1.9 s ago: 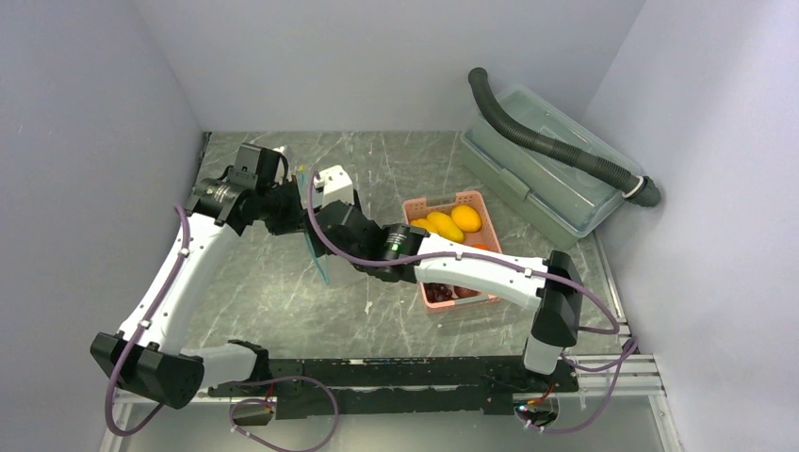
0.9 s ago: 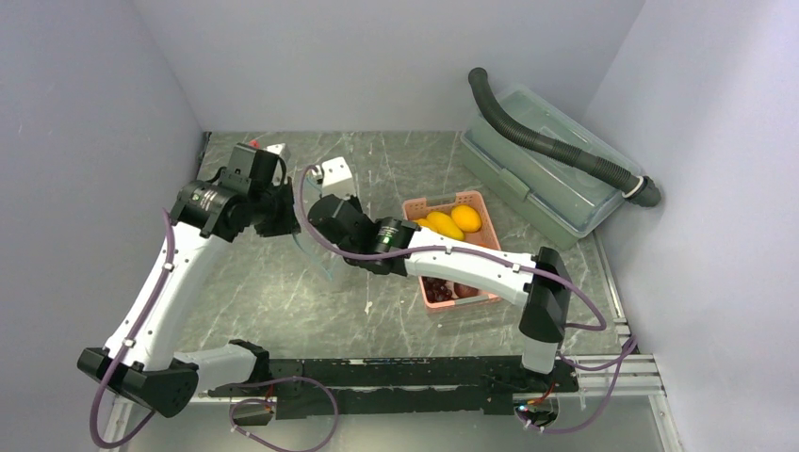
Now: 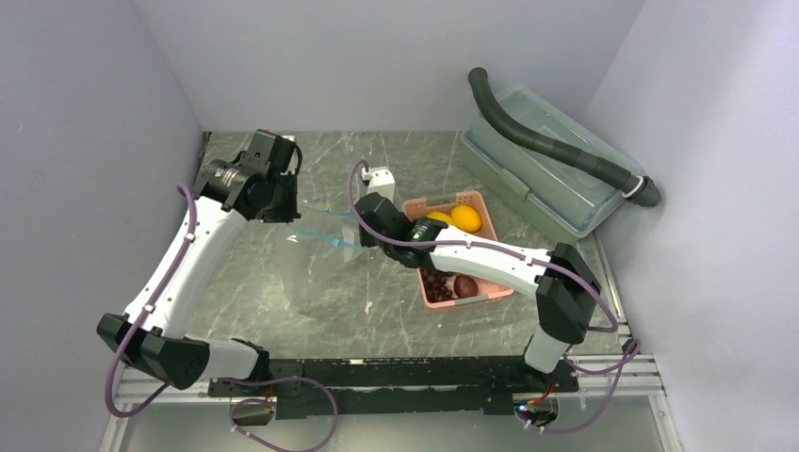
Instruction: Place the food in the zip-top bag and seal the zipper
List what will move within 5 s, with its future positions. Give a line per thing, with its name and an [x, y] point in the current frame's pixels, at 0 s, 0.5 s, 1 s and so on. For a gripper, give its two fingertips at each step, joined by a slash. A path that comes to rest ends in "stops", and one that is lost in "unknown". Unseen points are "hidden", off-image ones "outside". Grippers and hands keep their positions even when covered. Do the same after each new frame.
robot's left gripper: [290, 218]/[290, 218] [295, 208]/[295, 208] [296, 201]/[296, 201] [300, 205]/[300, 205] [300, 210]/[300, 210] [305, 210]/[305, 210] [310, 213]/[310, 213] stops
robot's right gripper: [365, 225]/[365, 225] [366, 224]/[366, 224] [362, 227]/[363, 227] [357, 227]/[369, 226] [354, 217]/[370, 215] [374, 214]/[396, 210] [416, 233]/[443, 228] [442, 242]/[477, 239] [457, 254]/[491, 253] [462, 258]/[495, 258] [466, 257]/[493, 258]

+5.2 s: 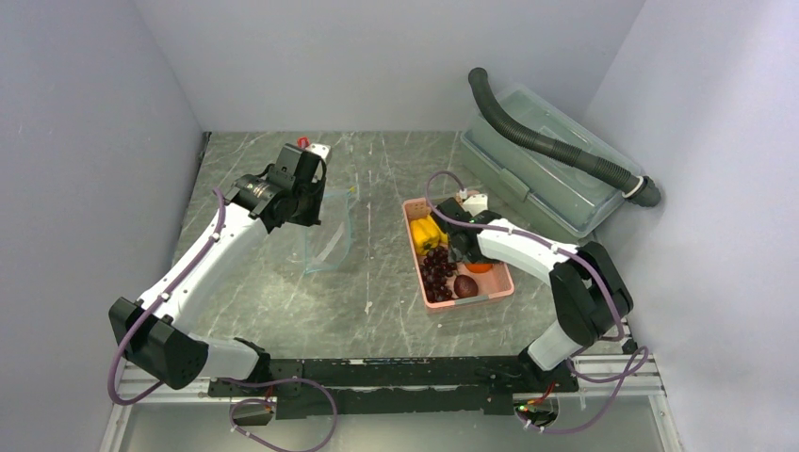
orange fruit: [478, 261] [473, 249] [436, 239] [389, 236] [355, 233] [334, 236] [326, 242] [321, 247] [304, 242] [288, 234] [288, 234]
robot's right gripper: [466, 256]/[493, 257] [462, 242]/[491, 244] [430, 233]/[456, 231] [379, 239]/[403, 227] [345, 242]/[368, 227] [328, 246]/[350, 230] [316, 251]/[338, 235] [313, 259]/[335, 241] [315, 253]/[343, 233] [343, 242]/[373, 222] [379, 237]/[412, 222]

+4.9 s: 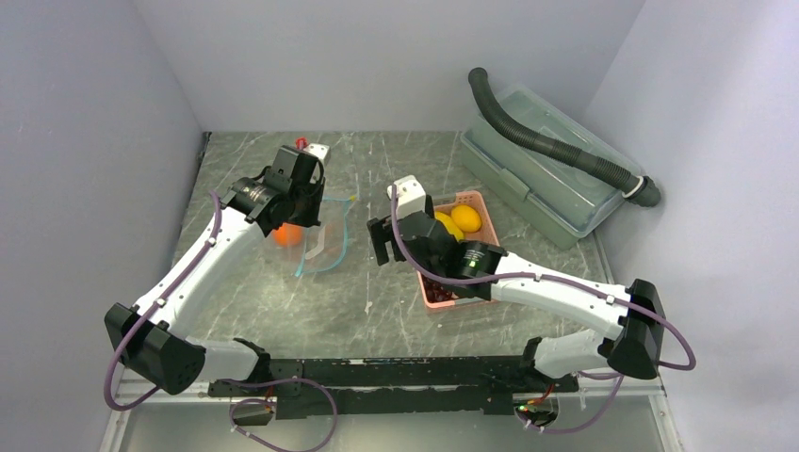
yellow bell pepper: hidden [424, 234] [424, 234] [424, 233] [423, 232] [422, 229] [423, 225] [425, 222] [422, 220] [392, 230] [357, 234]
robot's right gripper: [374, 237]/[408, 221] [421, 224]/[450, 217] [423, 233]/[446, 228] [420, 235]/[444, 232] [415, 234]/[439, 232] [411, 231]/[435, 229] [411, 232]/[433, 230] [416, 230]/[439, 228] [419, 218]/[443, 216] [390, 234]/[412, 226] [356, 240]/[377, 229]

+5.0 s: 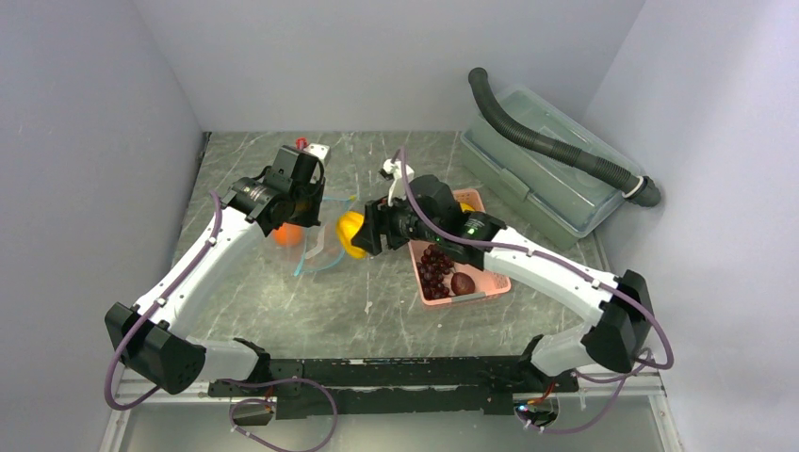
yellow bell pepper: [355, 235] [338, 237] [332, 234] [332, 224] [302, 236] [292, 244] stops
robot's right gripper: [354, 241]/[374, 230] [334, 243]/[354, 234] [326, 239]/[349, 233] [325, 222]/[349, 222] [319, 212]/[349, 216] [323, 218]/[351, 219] [341, 221]/[366, 219] [377, 218]/[405, 214] [420, 213]/[450, 209] [428, 226]/[456, 221] [430, 230]/[456, 225]

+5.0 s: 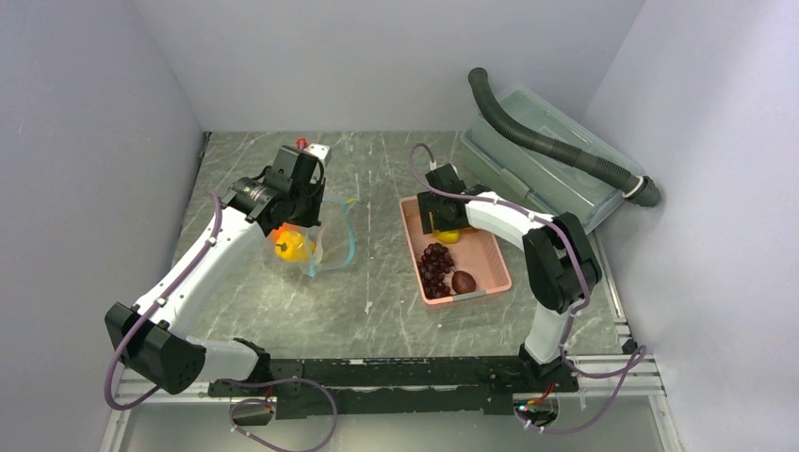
long yellow mango: [443, 226] [439, 226] [438, 216] [419, 215] [388, 228] [359, 235] [342, 231] [331, 231] [328, 237] [325, 243] [323, 246]
robot's right gripper: [429, 229]/[456, 225] [427, 228]/[448, 225] [429, 216]/[448, 213] [417, 208]/[436, 205] [383, 230]/[401, 223] [349, 241]/[366, 234] [328, 234]/[346, 231] [324, 225]/[342, 226] [316, 219]/[342, 222] [322, 221]/[347, 223] [341, 227]/[364, 227]

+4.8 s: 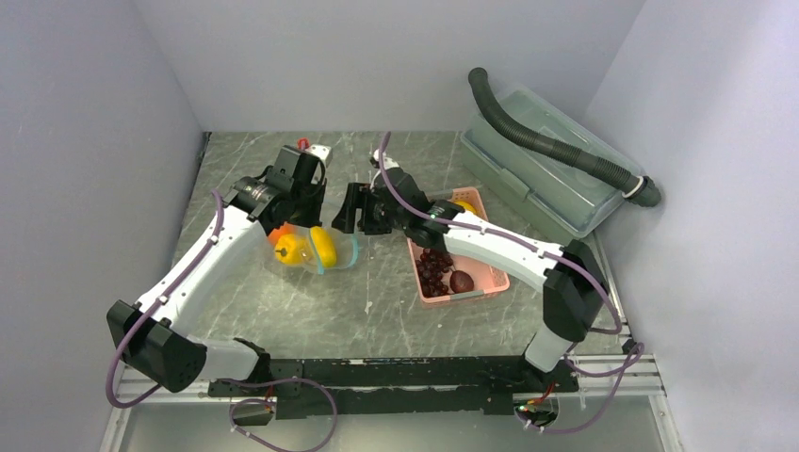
clear zip-top bag with blue zipper: [313, 235] [313, 235] [313, 235] [314, 235] [324, 230] [340, 230] [355, 237] [360, 228] [357, 208] [354, 191] [353, 197]
orange fruit: [281, 235] [281, 235] [281, 235] [282, 235] [299, 231] [330, 227] [361, 225] [369, 216] [359, 202] [351, 190] [348, 196]
yellow bell pepper: [291, 250] [291, 250] [291, 250] [290, 249] [305, 246] [333, 248] [361, 254] [367, 250] [357, 236] [347, 224] [344, 229]
long yellow mango: [323, 246] [323, 246] [323, 246] [322, 245] [329, 240] [347, 241] [367, 249] [372, 243] [365, 226] [359, 212] [357, 217]
robot's left gripper: [316, 218]/[316, 218] [316, 218]/[316, 218] [316, 218]/[316, 218] [316, 218]/[316, 218] [316, 218]/[316, 218] [321, 207]/[321, 207] [332, 241]/[332, 241] [337, 193]/[337, 193] [338, 232]/[338, 232] [323, 176]/[323, 176] [335, 220]/[335, 220]
robot's right gripper: [334, 223]/[358, 223] [351, 243]/[372, 244] [344, 252]/[361, 254] [348, 254]/[349, 254] [352, 241]/[352, 241] [363, 218]/[363, 218] [373, 228]/[374, 228] [384, 206]/[385, 206] [379, 228]/[379, 228] [387, 183]/[387, 183] [381, 225]/[382, 225]

